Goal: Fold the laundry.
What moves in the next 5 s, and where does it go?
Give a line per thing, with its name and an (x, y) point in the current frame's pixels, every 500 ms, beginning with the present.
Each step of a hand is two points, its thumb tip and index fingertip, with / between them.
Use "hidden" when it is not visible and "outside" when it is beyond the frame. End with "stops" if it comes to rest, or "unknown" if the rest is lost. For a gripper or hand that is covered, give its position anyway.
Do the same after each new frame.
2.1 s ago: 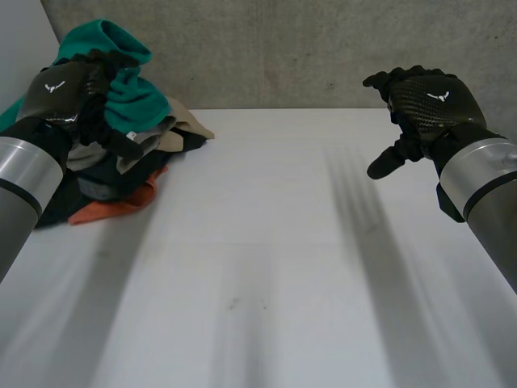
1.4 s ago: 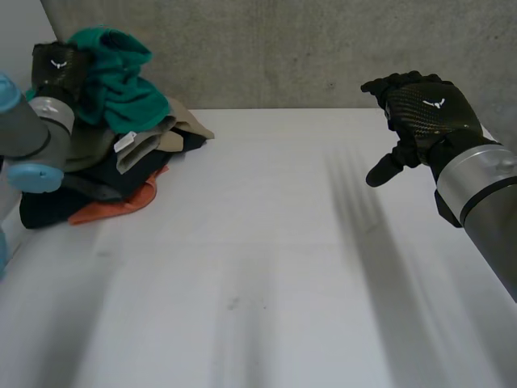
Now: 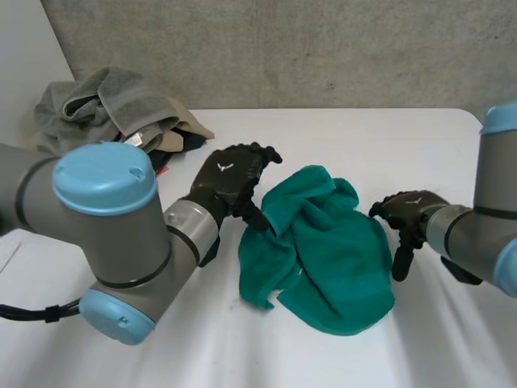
green towel: (317, 251) (323, 234) (331, 222) (291, 16) (293, 163) (289, 200) (310, 220) (329, 230) (325, 210) (312, 145) (314, 122)
left robot hand: (267, 227)/(279, 161) (273, 192)/(280, 162) (196, 184)/(205, 165) (156, 8)/(161, 0) (178, 80)/(179, 61) (174, 57)/(175, 44) (197, 114)/(201, 89) (245, 244)/(255, 207) (208, 204)/(214, 185) (170, 87)/(176, 73) (185, 81)/(192, 59)
right robot hand: (398, 278)/(371, 214) (393, 212)/(383, 186) (447, 154)/(435, 136) (443, 23)/(440, 3) (388, 202)/(359, 156) (400, 179)/(378, 138) (418, 162)/(404, 141) (425, 194)/(406, 173) (460, 194)/(436, 168) (482, 113)/(464, 84) (456, 85)/(443, 52)

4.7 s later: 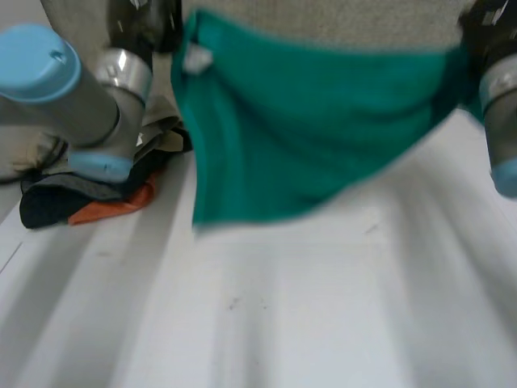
green towel: (307, 117) (319, 126) (330, 135) (338, 147) (323, 189) (310, 164) (306, 157) (304, 195) (303, 218) (314, 211) (329, 202)
left robot hand: (174, 45)/(179, 34) (192, 106)/(200, 76) (211, 166)/(220, 118) (229, 214)/(237, 165) (195, 215)/(200, 192) (167, 151)/(174, 129) (170, 131)/(177, 109) (177, 170)/(183, 146) (179, 194)/(185, 168) (168, 192)/(175, 166) (159, 181)/(168, 158)
right robot hand: (473, 69)/(463, 42) (445, 96)/(430, 59) (418, 122)/(397, 77) (396, 136)/(365, 75) (418, 162)/(386, 112) (435, 143)/(416, 110) (423, 140)/(408, 107) (402, 189)/(384, 154) (405, 228)/(385, 194) (444, 224)/(427, 196) (471, 187)/(456, 165)

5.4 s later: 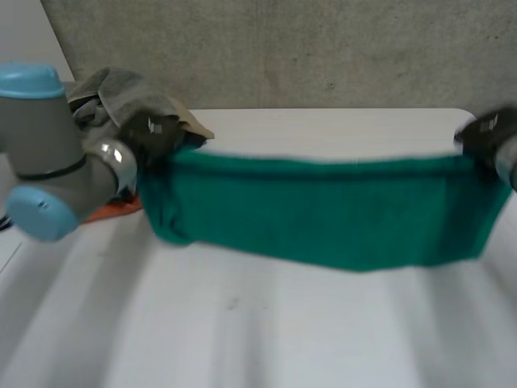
green towel: (323, 206) (311, 125) (301, 185) (302, 231) (305, 262) (307, 244) (308, 242) (317, 242) (330, 247) (291, 251) (291, 251)
left robot hand: (164, 167)/(177, 148) (167, 125)/(175, 103) (169, 211)/(177, 189) (151, 260)/(165, 235) (141, 284)/(161, 255) (167, 215)/(185, 183) (159, 217)/(180, 156) (167, 222)/(189, 154) (155, 219)/(177, 147) (165, 231)/(188, 156) (209, 232)/(238, 155)
right robot hand: (481, 171)/(462, 150) (473, 108)/(464, 91) (443, 208)/(431, 184) (467, 257)/(446, 231) (490, 276)/(462, 250) (445, 216)/(428, 189) (473, 232)/(450, 183) (480, 255)/(459, 225) (400, 210)/(375, 179) (246, 274)/(221, 249) (365, 247)/(342, 206)

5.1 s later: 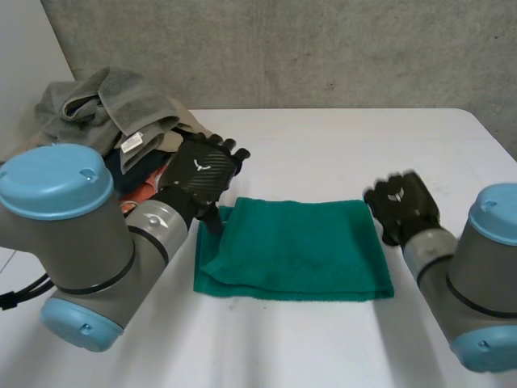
green towel: (291, 251) (291, 251) (292, 249) (252, 252) (253, 254) (253, 255) (252, 255) (297, 224) (407, 160) (479, 161) (481, 163)
left robot hand: (218, 232)/(248, 154) (170, 229)/(184, 151) (183, 228)/(207, 146) (166, 228)/(180, 145) (229, 243)/(243, 162) (239, 235)/(262, 154) (254, 228)/(295, 144) (280, 223)/(337, 132) (281, 207)/(341, 112) (271, 195)/(327, 104) (196, 160)/(229, 96)
right robot hand: (389, 242)/(367, 198) (330, 253)/(308, 190) (388, 280)/(371, 247) (226, 297)/(197, 268) (279, 262)/(260, 196) (309, 265)/(294, 198) (305, 283)/(297, 220) (322, 253)/(324, 202) (429, 166)/(435, 139) (495, 176)/(502, 148) (445, 218)/(431, 171)

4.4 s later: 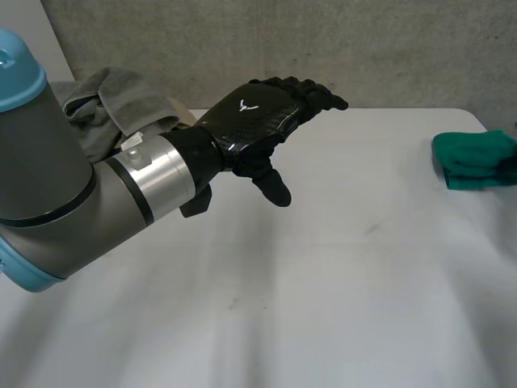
gray towel: (103, 121) (103, 122) (103, 123) (165, 115) (266, 187) (305, 238) (306, 238) (307, 237) (327, 190) (335, 206) (309, 70)
left robot hand: (286, 202)/(347, 106) (211, 167)/(248, 98) (136, 131)/(150, 90) (197, 93)/(205, 67) (297, 150)/(321, 95) (294, 248)/(322, 186) (297, 289)/(324, 242) (334, 302)/(364, 265) (202, 125)/(212, 99) (141, 149)/(151, 132) (122, 55)/(130, 39)
right robot hand: (505, 168)/(515, 144) (455, 210)/(445, 167) (405, 252)/(373, 190) (394, 257)/(362, 184) (420, 241)/(404, 166) (424, 258)/(408, 189) (416, 270)/(398, 221) (414, 265)/(399, 242) (475, 159)/(455, 132) (466, 158)/(443, 135) (455, 65)/(445, 40)

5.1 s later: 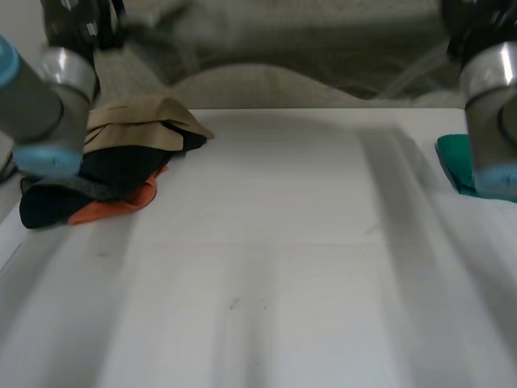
gray towel: (303, 40) (291, 194) (292, 194) (294, 194) (296, 191) (307, 184) (317, 202) (299, 32) (287, 208) (295, 234) (289, 221)
left robot hand: (117, 40)/(124, 24) (147, 231)/(153, 195) (157, 227)/(163, 198) (166, 224)/(173, 200) (153, 215)/(162, 193) (103, 191)/(115, 160) (145, 158)/(156, 137) (115, 38)/(120, 18) (129, 277)/(150, 249) (149, 228)/(170, 200) (168, 175)/(184, 133)
right robot hand: (455, 50)/(447, 24) (402, 246)/(382, 220) (402, 249)/(383, 222) (403, 253)/(384, 225) (424, 237)/(405, 209) (491, 178)/(467, 148) (457, 160)/(440, 141) (467, 31)/(461, 6) (446, 247)/(422, 225) (442, 223)/(422, 200) (397, 177)/(380, 135)

